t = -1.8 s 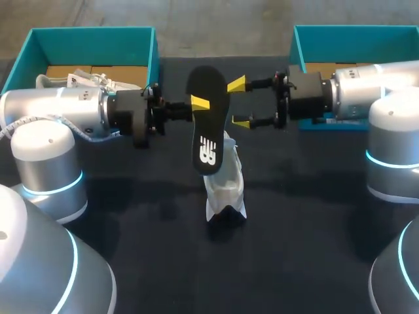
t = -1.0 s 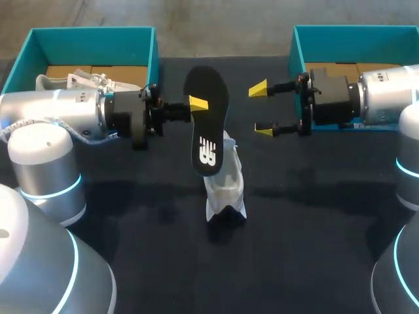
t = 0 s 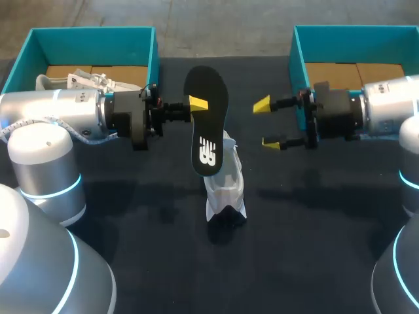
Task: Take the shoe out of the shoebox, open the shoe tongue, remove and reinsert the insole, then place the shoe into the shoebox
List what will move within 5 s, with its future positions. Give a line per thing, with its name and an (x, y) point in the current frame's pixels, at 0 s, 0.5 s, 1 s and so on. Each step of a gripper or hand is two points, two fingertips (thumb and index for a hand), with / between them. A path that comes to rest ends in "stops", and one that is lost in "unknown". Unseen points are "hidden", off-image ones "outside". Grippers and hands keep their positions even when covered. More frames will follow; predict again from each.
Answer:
black insole with white logo: (206, 120) (208, 129) (197, 141) (194, 146) (194, 148) (196, 154) (201, 162) (205, 170) (207, 171) stops
robot's left gripper: (207, 106)/(207, 108) (209, 111)/(209, 113) (200, 131)/(201, 134) (198, 137)/(198, 140) (198, 137)/(198, 140) (200, 146)/(200, 149) (206, 162)/(206, 165) (210, 169)/(210, 171) stops
robot's right gripper: (253, 110)/(261, 139) (274, 124)/(284, 153) (289, 134)/(301, 163) (294, 139)/(306, 169) (294, 139)/(306, 169) (286, 145)/(301, 174) (272, 163)/(288, 190) (256, 174)/(274, 200) (257, 173)/(276, 198) (249, 170)/(268, 189) (252, 173)/(274, 188)

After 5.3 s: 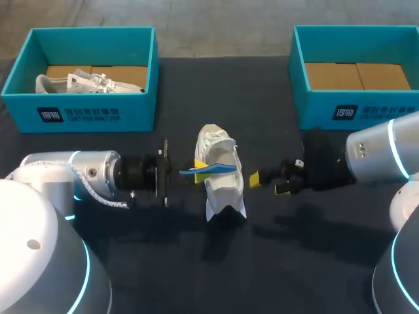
black insole with white logo: (210, 169) (213, 169) (209, 172) (208, 173) (209, 173) (213, 172) (218, 171) (221, 170) (221, 171) stops
clear plastic container: hidden hidden hidden hidden hidden hidden hidden (30, 5) (119, 2) hidden (232, 5)
hand on the left: outside outside outside outside outside outside outside (13, 16)/(2, 19) (94, 4)/(82, 5) outside (192, 1)/(181, 1)
robot's left gripper: (213, 169)/(213, 172) (215, 169)/(215, 172) (211, 172)/(211, 174) (208, 173)/(208, 175) (208, 172)/(208, 174) (216, 168)/(216, 170) (219, 170)/(219, 172) (223, 168)/(223, 171) (221, 169)/(221, 172) (220, 172)/(220, 174) (219, 173)/(219, 175)
robot's right gripper: (252, 183)/(275, 190) (249, 184)/(272, 189) (249, 184)/(272, 189) (248, 184)/(272, 189) (248, 184)/(272, 189) (248, 184)/(272, 189) (248, 184)/(272, 189) (248, 184)/(272, 189) (248, 184)/(272, 189) (244, 189)/(266, 193) (239, 189)/(261, 192)

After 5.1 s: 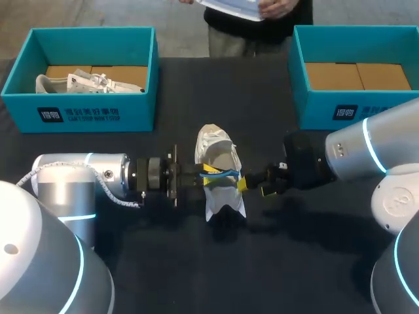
robot's left gripper: (219, 173)/(219, 175) (220, 171)/(221, 177) (221, 164)/(222, 181) (220, 173)/(220, 175) (219, 173)/(219, 175) (220, 166)/(220, 179) (217, 177)/(217, 179) (216, 176)/(216, 177) (218, 167)/(218, 181) (218, 178)/(218, 179) (216, 176)/(216, 177)

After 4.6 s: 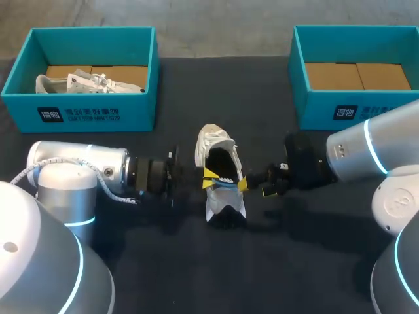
robot's left gripper: (218, 178)/(218, 179) (216, 175)/(216, 177) (218, 171)/(216, 183) (219, 179)/(219, 180) (220, 177)/(219, 179) (217, 170)/(216, 179) (213, 175)/(213, 176) (203, 170)/(202, 171) (194, 165)/(194, 166) stops

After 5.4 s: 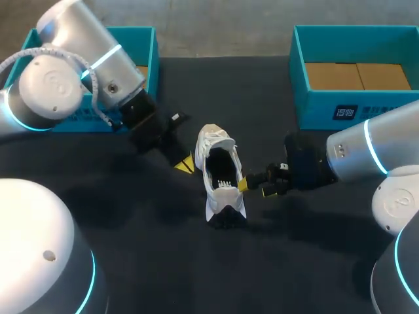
robot's left gripper: (192, 170)/(191, 170) (205, 170)/(204, 170) (214, 172)/(213, 172) (225, 176)/(224, 176) (222, 177)/(222, 177) (223, 178)/(223, 178) (222, 183)/(222, 183) (226, 189)/(225, 190) (219, 193)/(219, 193) (222, 194)/(221, 194) (229, 185)/(229, 185)
robot's right gripper: (240, 188)/(262, 193) (240, 188)/(262, 193) (240, 188)/(262, 193) (240, 188)/(262, 193) (256, 195)/(281, 198) (283, 196)/(311, 200) (292, 193)/(320, 197) stops

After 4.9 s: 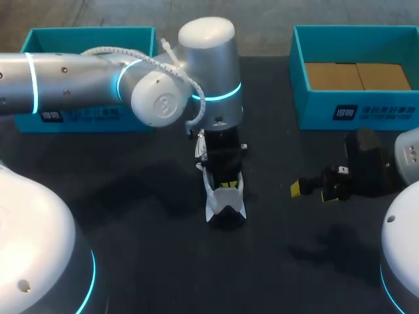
robot's left gripper: (229, 189)/(229, 189) (224, 190)/(223, 190) (231, 190)/(230, 190) (229, 198)/(228, 198) (235, 190)/(235, 190) (229, 179)/(229, 179) (228, 174)/(227, 175) (227, 171)/(226, 171) (223, 166)/(219, 167) (234, 163)/(206, 170) (234, 165)/(201, 173)

